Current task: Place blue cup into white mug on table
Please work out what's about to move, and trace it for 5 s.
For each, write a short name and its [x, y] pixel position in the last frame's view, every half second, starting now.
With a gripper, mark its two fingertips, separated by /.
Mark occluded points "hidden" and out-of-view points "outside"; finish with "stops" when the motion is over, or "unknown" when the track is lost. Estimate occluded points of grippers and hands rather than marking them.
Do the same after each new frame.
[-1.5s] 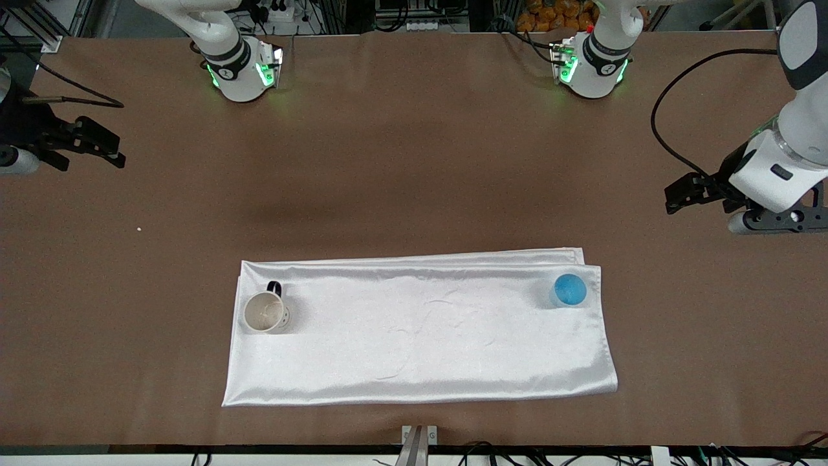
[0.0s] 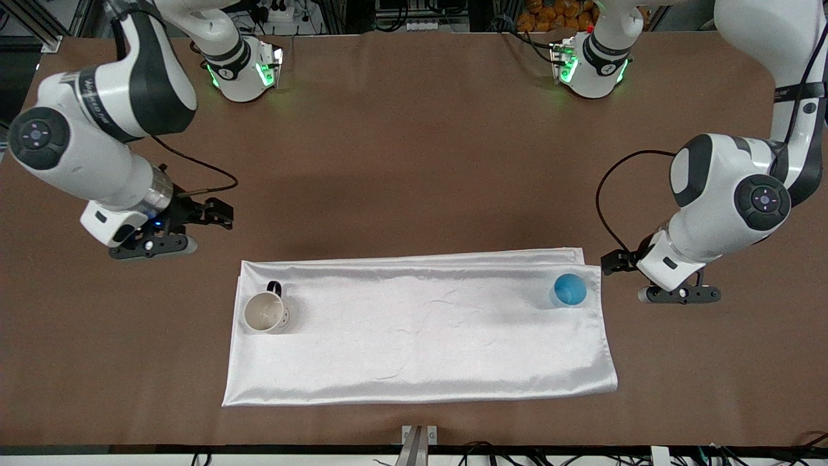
white mug with black handle: [267, 311] [267, 311] [267, 311] [267, 311] [267, 311] [267, 311] [267, 311] [265, 320] [265, 325] [276, 317] [309, 280]
blue cup: [568, 290] [568, 290] [568, 290] [568, 290] [568, 290] [569, 290] [568, 289] [567, 293] [563, 290] [561, 285] [558, 272]
robot's left gripper: [606, 272]/[647, 272] [587, 288]/[624, 289] [580, 289]/[617, 289] [568, 289]/[603, 289] [570, 289]/[592, 289] [575, 289]/[583, 289] [577, 291]/[578, 291] [576, 297]/[578, 297] [574, 294]/[576, 294] [573, 290]/[575, 290] [570, 276]/[572, 277]
robot's right gripper: [186, 231]/[229, 225] [227, 237]/[267, 233] [255, 255]/[291, 250] [266, 267]/[300, 263] [264, 283]/[299, 280] [249, 294]/[285, 291] [251, 301]/[286, 298] [259, 305]/[283, 303] [271, 307]/[274, 307] [281, 296]/[284, 296] [316, 259]/[319, 259]

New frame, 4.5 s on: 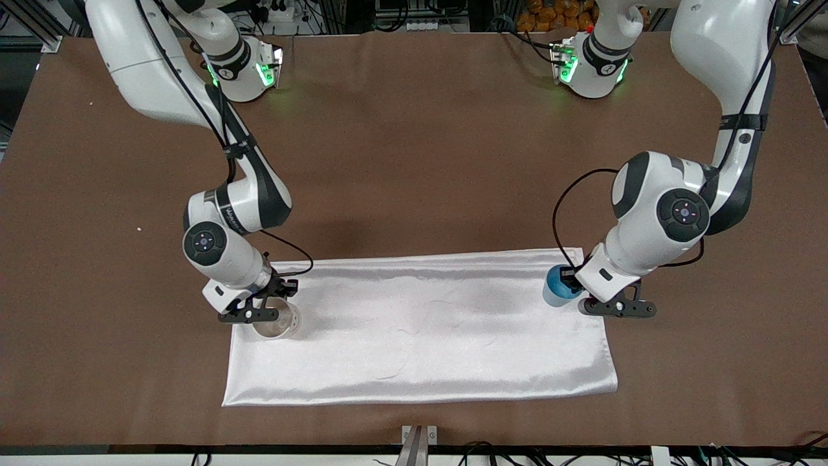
white mug with black handle: [276, 317] [309, 280] [345, 238] [371, 212] [383, 190] stops
blue cup: [561, 285] [558, 272] [549, 252] [540, 245] [515, 238] [508, 235] [503, 234] [494, 232] [472, 222] [439, 205] [395, 194]
robot's left gripper: [573, 290]/[575, 290] [570, 276]/[572, 277] [562, 257]/[563, 258] [554, 248]/[556, 248] [530, 240]/[532, 240] [521, 237]/[523, 237] [520, 237]/[521, 237] [514, 236]/[515, 236] [490, 222]/[491, 222] [454, 203]/[455, 203] [410, 192]/[411, 192]
robot's right gripper: [281, 296]/[284, 296] [316, 259]/[319, 259] [352, 218]/[355, 219] [380, 194]/[383, 194] [390, 174]/[393, 175] [394, 171]/[397, 172] [388, 174]/[401, 178] [381, 165]/[411, 175] [342, 178]/[377, 188] [241, 232]/[280, 234] [189, 250]/[228, 248]

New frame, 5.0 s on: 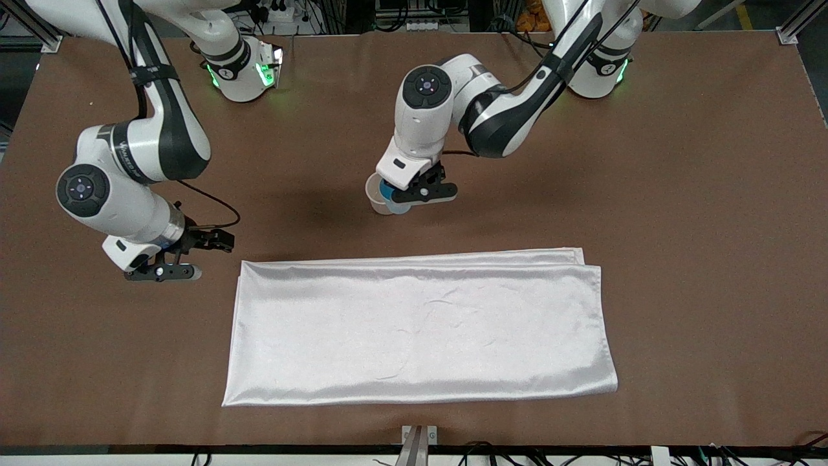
blue cup: [395, 194] [382, 184] [378, 181] [384, 188] stops
robot's left gripper: [410, 192]/[411, 192] [392, 182]/[393, 182] [389, 177]/[390, 176] [387, 180]/[396, 178] [382, 194]/[418, 187] [454, 208]/[500, 204] [535, 230]/[583, 225] [612, 240]/[660, 235] [644, 227]/[693, 219] [674, 215]/[724, 207] [672, 200]/[725, 196]
robot's right gripper: [189, 250]/[228, 248] [190, 245]/[229, 243] [177, 218]/[218, 214] [161, 212]/[203, 208] [116, 200]/[165, 196] [95, 189]/[148, 185] [87, 191]/[143, 182] [73, 191]/[128, 185] [59, 192]/[114, 187] [66, 192]/[120, 186] [66, 190]/[120, 185]

